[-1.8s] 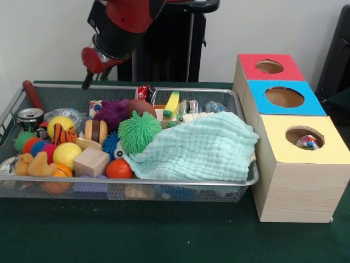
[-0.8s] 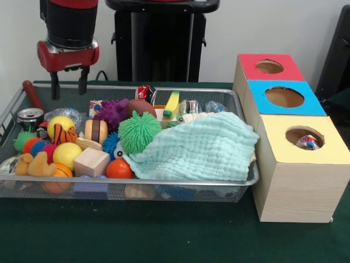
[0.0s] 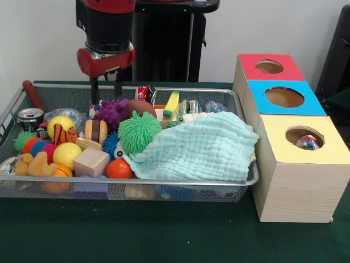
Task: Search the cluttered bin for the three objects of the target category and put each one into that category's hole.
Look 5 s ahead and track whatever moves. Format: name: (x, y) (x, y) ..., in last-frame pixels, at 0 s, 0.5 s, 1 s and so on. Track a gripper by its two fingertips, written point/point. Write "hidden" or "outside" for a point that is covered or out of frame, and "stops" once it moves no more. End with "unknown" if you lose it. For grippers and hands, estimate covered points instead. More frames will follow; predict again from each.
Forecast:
crumpled multicoloured paper: (107, 111) (107, 111) (107, 111) (107, 111) (107, 111) (107, 111) (107, 111) (102, 112) (102, 112) (98, 86) (114, 53)
gripper: (112, 98)/(97, 104) (124, 100)/(110, 107) (112, 98)/(100, 105) (104, 96)/(93, 103) (109, 106)/(97, 114) (103, 111)/(92, 118) (99, 111)/(89, 117) (91, 111)/(91, 111) (91, 111)/(91, 111) (87, 84)/(87, 84) (92, 54)/(92, 54)

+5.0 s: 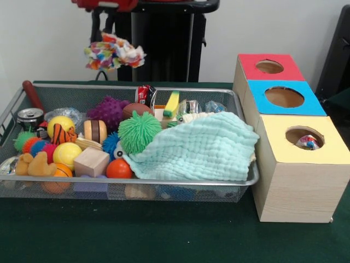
crumpled multicoloured paper: (114, 53) (175, 34) (254, 37) (306, 63) (329, 85) (325, 96) (317, 103) (323, 105) (334, 105) (321, 116) (308, 128)
gripper: (96, 51)/(96, 51) (163, 31)/(163, 31) (239, 34)/(239, 34) (291, 65)/(291, 65) (318, 87)/(318, 87) (310, 96)/(310, 96) (301, 104)/(301, 104) (307, 106)/(307, 106) (322, 105)/(322, 105) (301, 116)/(301, 116) (292, 127)/(292, 127)

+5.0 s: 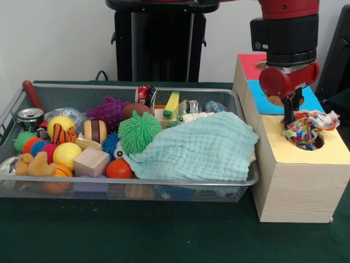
crumpled multicoloured paper: (308, 128) (312, 131) (312, 135) (314, 136) (314, 135) (316, 131) (314, 129) (312, 129) (310, 134) stops
gripper: (292, 127)/(292, 127) (294, 133)/(294, 133) (297, 141)/(297, 141) (308, 143)/(299, 151) (308, 143)/(298, 149) (307, 136)/(299, 141) (304, 134)/(297, 138) (304, 134)/(297, 139) (293, 137)/(293, 137) (291, 137)/(291, 137) (297, 135)/(287, 140)

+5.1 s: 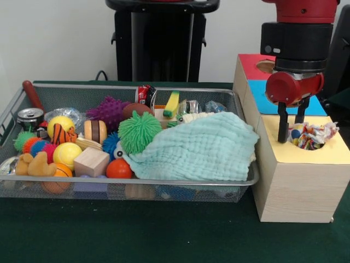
gripper: (296, 135)/(286, 141) (289, 134)/(278, 139) (282, 119)/(271, 124) (271, 113)/(257, 120) (285, 111)/(270, 120) (302, 108)/(298, 110) (312, 107)/(312, 107) (330, 115)/(330, 115) (329, 127)/(329, 127) (318, 129)/(318, 129) (313, 127)/(313, 127)

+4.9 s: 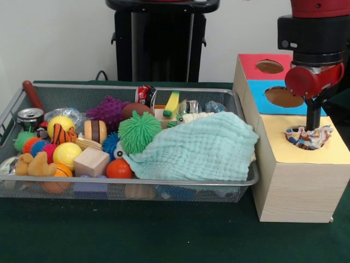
gripper: (313, 127)/(313, 127) (309, 121)/(309, 121) (307, 120)/(307, 120) (306, 121)/(306, 121) (307, 124)/(307, 124) (306, 126)/(306, 126) (301, 128)/(301, 128) (296, 130)/(296, 130) (294, 133)/(294, 133) (299, 135)/(299, 135) (304, 137)/(304, 137)

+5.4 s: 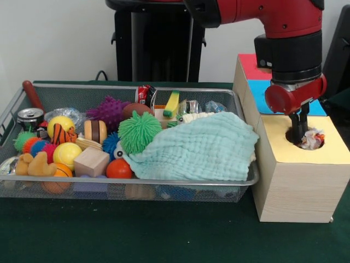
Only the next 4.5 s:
gripper: (301, 140)/(301, 140) (300, 145)/(300, 145) (299, 140)/(299, 140) (295, 112)/(295, 112) (292, 100)/(292, 100) (295, 112)/(295, 112) (304, 124)/(304, 124) (301, 134)/(301, 134) (301, 140)/(301, 140) (299, 153)/(299, 153)

